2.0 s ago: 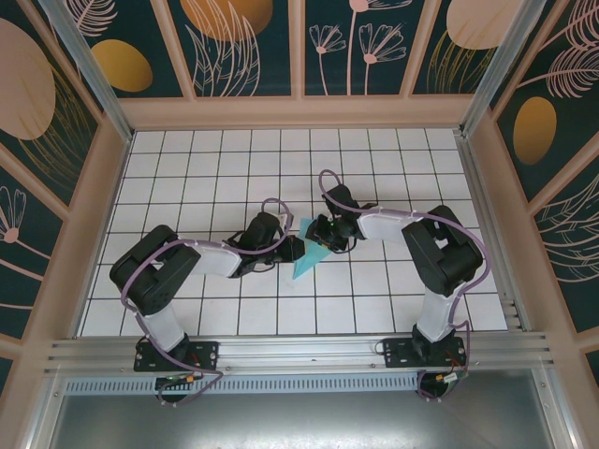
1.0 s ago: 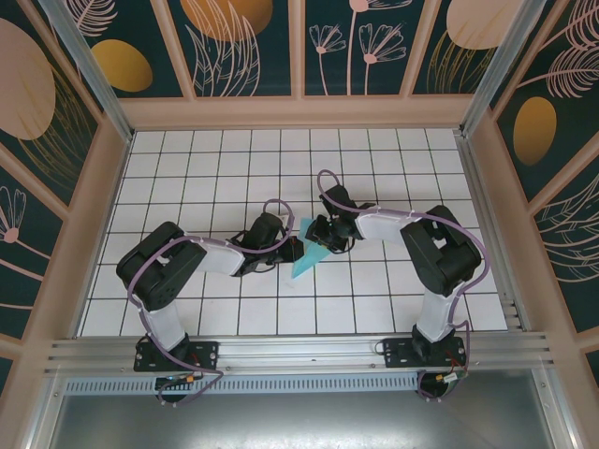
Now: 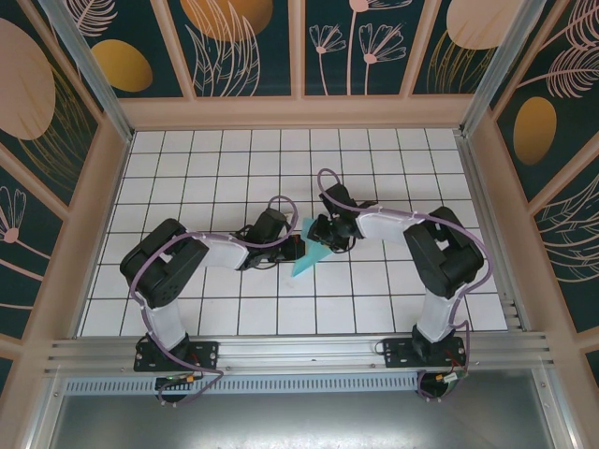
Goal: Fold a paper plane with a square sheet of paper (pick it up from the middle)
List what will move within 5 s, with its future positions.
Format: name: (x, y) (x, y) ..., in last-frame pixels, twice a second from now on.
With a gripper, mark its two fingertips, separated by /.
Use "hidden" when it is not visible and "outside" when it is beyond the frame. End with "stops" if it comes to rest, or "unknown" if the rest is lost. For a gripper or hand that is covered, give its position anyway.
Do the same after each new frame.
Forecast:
robot's left gripper: (304, 250)/(304, 250) (304, 250)/(304, 250) (304, 250)/(304, 250) (304, 251)/(304, 251) (304, 251)/(304, 251) (304, 251)/(304, 251) (301, 252)/(302, 253) (300, 253)/(301, 253) (301, 243)/(302, 243) (303, 259)/(305, 258) (301, 263)/(302, 262)
robot's right gripper: (313, 238)/(323, 242) (314, 233)/(314, 234) (313, 241)/(313, 241) (334, 228)/(334, 228) (313, 238)/(313, 238) (341, 217)/(341, 217) (321, 227)/(321, 227) (315, 239)/(315, 239) stops

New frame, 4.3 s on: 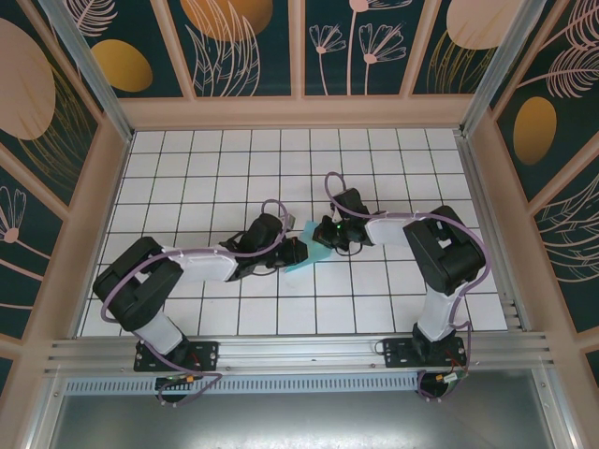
robot's left gripper: (306, 253)/(308, 252) (301, 262)/(303, 261) (299, 265)/(301, 264) (297, 255)/(300, 254) (297, 261)/(299, 261) (296, 265)/(298, 264) (296, 266)/(296, 266) (296, 266)/(296, 266) (296, 266)/(296, 266) (295, 264)/(296, 264) (292, 272)/(293, 272)
robot's right gripper: (315, 240)/(315, 240) (315, 240)/(315, 240) (315, 240)/(315, 240) (315, 240)/(315, 240) (315, 240)/(315, 240) (315, 241)/(315, 241) (315, 239)/(315, 239) (302, 245)/(302, 245) (303, 252)/(303, 252) stops

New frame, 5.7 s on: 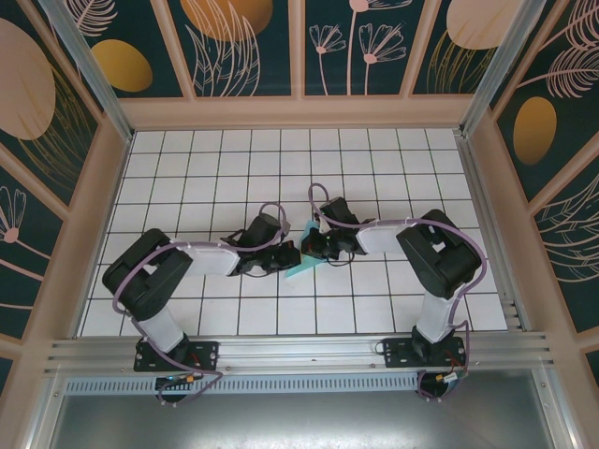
robot's left gripper: (299, 261)/(300, 260) (294, 268)/(295, 268) (288, 274)/(289, 274) (284, 270)/(285, 270) (294, 264)/(294, 264) (292, 268)/(292, 268) (291, 268)/(292, 268) (291, 268)/(292, 268) (286, 244)/(303, 242) (274, 237)/(298, 232) (281, 245)/(302, 240)
robot's right gripper: (303, 252)/(303, 252) (303, 252)/(303, 252) (303, 252)/(303, 252) (303, 252)/(303, 252) (303, 252)/(303, 252) (302, 246)/(305, 246) (298, 254)/(299, 254) (334, 224)/(335, 225) (331, 222)/(339, 229) (314, 241)/(323, 249) (311, 238)/(318, 245)

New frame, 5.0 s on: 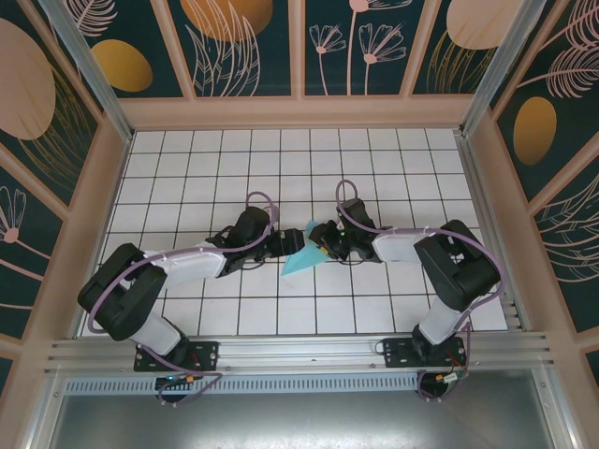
light blue folded paper: (312, 246) (312, 246) (312, 246) (312, 243) (312, 240) (314, 233) (314, 208) (310, 197) (308, 199) (288, 198) (259, 199)
robot's left gripper: (281, 244)/(302, 240) (284, 251)/(301, 247) (289, 254)/(301, 251) (292, 255)/(301, 253) (295, 254)/(301, 253) (293, 244)/(303, 242) (286, 241)/(303, 231) (296, 225)/(305, 215) (298, 216)/(301, 212) (289, 219)/(290, 219) (245, 212)/(247, 212)
robot's right gripper: (311, 238)/(318, 245) (310, 238)/(318, 245) (312, 238)/(320, 246) (305, 235)/(312, 242) (303, 243)/(307, 247) (308, 237)/(308, 237) (312, 210)/(312, 210) (303, 200)/(303, 201) (301, 200)/(301, 201) (311, 203)/(317, 211) (332, 211)/(344, 221)

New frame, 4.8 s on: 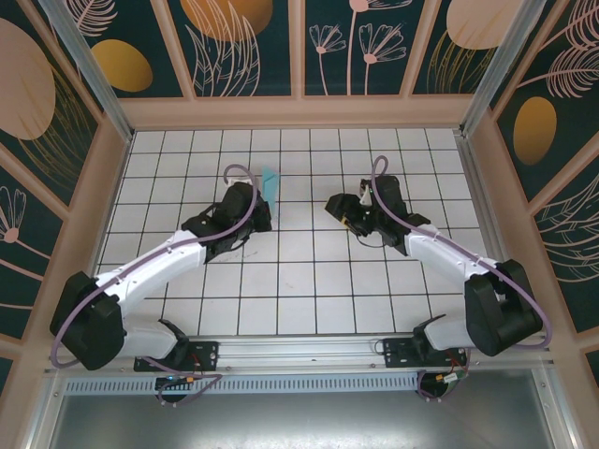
light blue folded paper: (268, 195) (245, 204) (256, 215) (256, 215) (256, 215) (268, 226) (285, 233) stops
robot's left gripper: (264, 212)/(265, 212) (240, 215)/(244, 215) (258, 213)/(282, 213) (209, 223)/(238, 211) (210, 228)/(237, 214) (219, 231)/(244, 218) (238, 241)/(257, 227) (256, 249)/(271, 236) (265, 249)/(275, 240) (271, 247)/(278, 240) (274, 248)/(281, 241)
robot's right gripper: (327, 207)/(338, 217) (335, 212)/(348, 222) (330, 215)/(344, 225) (269, 225)/(276, 227) (260, 227)/(266, 228) (280, 242)/(287, 241) (294, 236)/(303, 236) (295, 243)/(303, 244) stops

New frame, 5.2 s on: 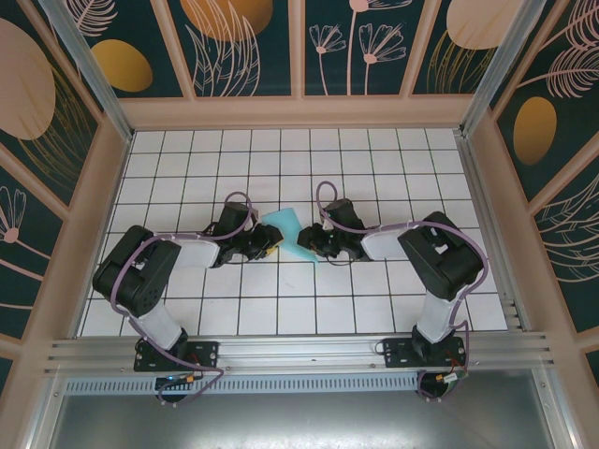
light blue folded paper: (286, 233) (288, 231) (289, 229) (290, 228) (288, 230) (287, 231) (286, 232) (284, 235) (279, 237) (271, 235) (268, 235)
robot's left gripper: (278, 244)/(283, 239) (283, 242)/(283, 241) (285, 236)/(285, 236) (284, 238)/(285, 237) (284, 237)/(285, 237) (284, 237)/(285, 236) (280, 234)/(284, 230) (257, 220)/(266, 211) (257, 235)/(265, 228) (264, 238)/(269, 234) (265, 240)/(268, 237)
robot's right gripper: (298, 242)/(305, 245) (299, 240)/(310, 242) (293, 244)/(306, 239) (293, 248)/(307, 240) (292, 242)/(308, 234) (294, 249)/(306, 241) (299, 243)/(301, 241) (298, 243)/(298, 243) (293, 245)/(293, 245) (284, 248)/(290, 245) (279, 251)/(286, 245)

